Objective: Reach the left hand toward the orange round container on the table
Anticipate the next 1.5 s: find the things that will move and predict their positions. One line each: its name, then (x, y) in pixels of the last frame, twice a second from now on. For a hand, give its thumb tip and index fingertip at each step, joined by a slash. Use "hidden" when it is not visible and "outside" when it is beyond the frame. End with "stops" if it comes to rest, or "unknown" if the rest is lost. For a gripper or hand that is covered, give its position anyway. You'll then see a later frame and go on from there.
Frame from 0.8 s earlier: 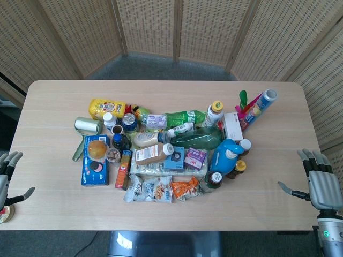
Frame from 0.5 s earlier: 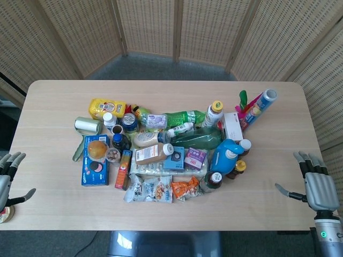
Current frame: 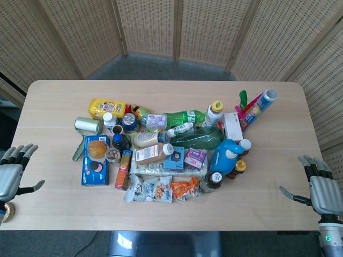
left hand: (44, 181)/(38, 146) (72, 167)/(71, 135) (93, 162)/(94, 134) (96, 160)/(98, 138)
right hand: (280, 187)/(299, 157) (282, 187)/(302, 157) (285, 187)/(306, 158) (286, 187)/(307, 158)

